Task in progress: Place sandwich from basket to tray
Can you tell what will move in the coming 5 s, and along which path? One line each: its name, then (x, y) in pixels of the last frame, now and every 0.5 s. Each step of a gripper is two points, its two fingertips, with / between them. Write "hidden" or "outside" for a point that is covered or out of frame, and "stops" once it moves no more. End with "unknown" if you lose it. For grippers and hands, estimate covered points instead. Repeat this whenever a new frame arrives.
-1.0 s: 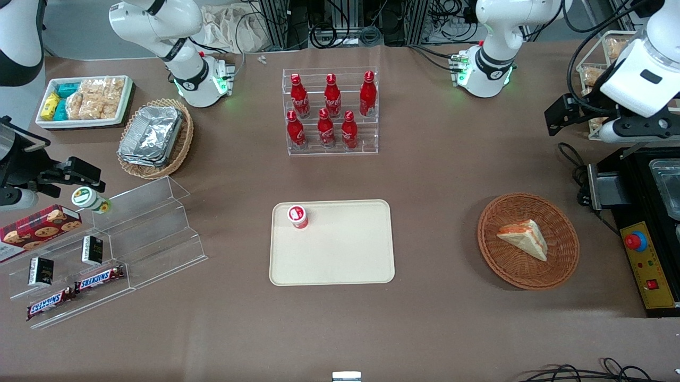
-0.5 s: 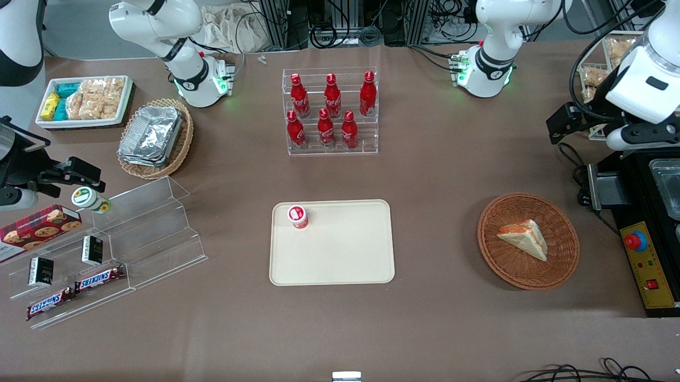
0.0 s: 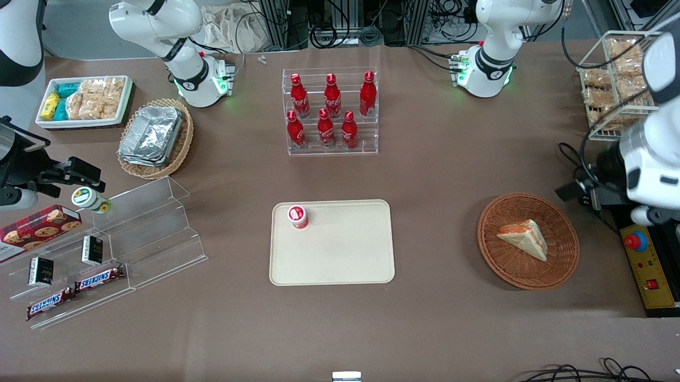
triangular sandwich: (525, 238) (525, 238) (525, 238) (525, 238) (525, 238) (531, 243) (505, 223) (441, 221) (393, 228) (377, 236) (372, 239)
gripper: (562, 199)/(596, 178) (559, 236)/(578, 209) (539, 243)/(552, 215) (524, 242)/(537, 217) (519, 245)/(531, 221) (530, 243)/(534, 234) (508, 216)/(512, 211) (429, 204)/(434, 202) (386, 219)/(391, 218) (370, 226)/(378, 227) (364, 233)/(394, 232)

